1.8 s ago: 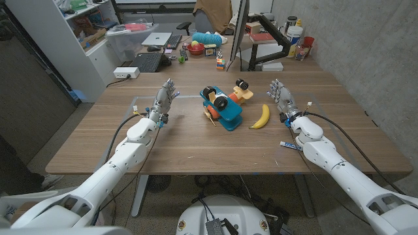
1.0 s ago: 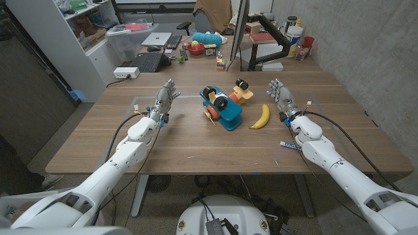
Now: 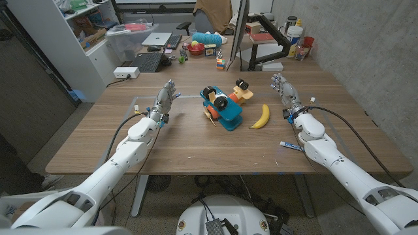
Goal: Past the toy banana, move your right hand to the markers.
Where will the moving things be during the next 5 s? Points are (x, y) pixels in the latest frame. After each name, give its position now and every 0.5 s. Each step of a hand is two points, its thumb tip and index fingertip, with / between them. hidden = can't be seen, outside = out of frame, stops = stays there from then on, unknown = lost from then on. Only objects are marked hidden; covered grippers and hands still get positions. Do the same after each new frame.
right robot hand: (271, 86)/(272, 78) (274, 81)/(276, 73) (280, 74)/(281, 66) (288, 70)/(288, 61) (296, 65)/(295, 57) (304, 60)/(302, 52) (322, 57)/(315, 50) (330, 55)/(324, 46) (339, 54)/(333, 42) (347, 55)/(341, 41) (354, 56)/(346, 41)

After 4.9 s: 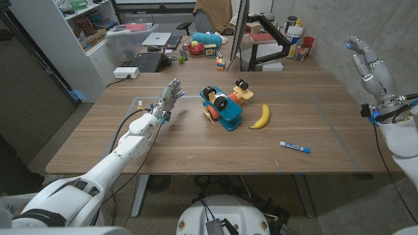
right robot hand: (354, 55)/(347, 40) (352, 59)/(345, 43) (350, 63)/(343, 45) (347, 67)/(342, 48) (336, 75)/(329, 55) (325, 82)/(317, 62) (317, 86)/(308, 67) (312, 91)/(303, 72) (308, 96)/(299, 77) (305, 101)/(296, 81) (302, 105)/(293, 85)

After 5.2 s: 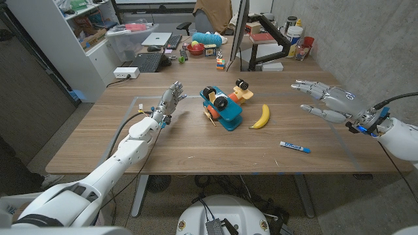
right robot hand: (300, 106)/(291, 86) (298, 108)/(289, 89) (297, 111)/(288, 91) (295, 113)/(287, 94) (294, 116)/(286, 96) (294, 119)/(285, 99) (293, 121)/(284, 102) (290, 124)/(282, 105) (288, 126)/(279, 107) (286, 128)/(277, 109) (285, 130)/(276, 110)

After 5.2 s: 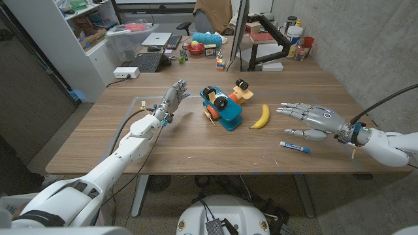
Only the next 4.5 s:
right robot hand: (285, 131)/(276, 111) (283, 133)/(275, 113) (282, 135)/(274, 116) (281, 137)/(272, 118) (280, 139)/(271, 120) (279, 142)/(270, 122) (278, 144)/(269, 123) (278, 145)/(269, 125) stops

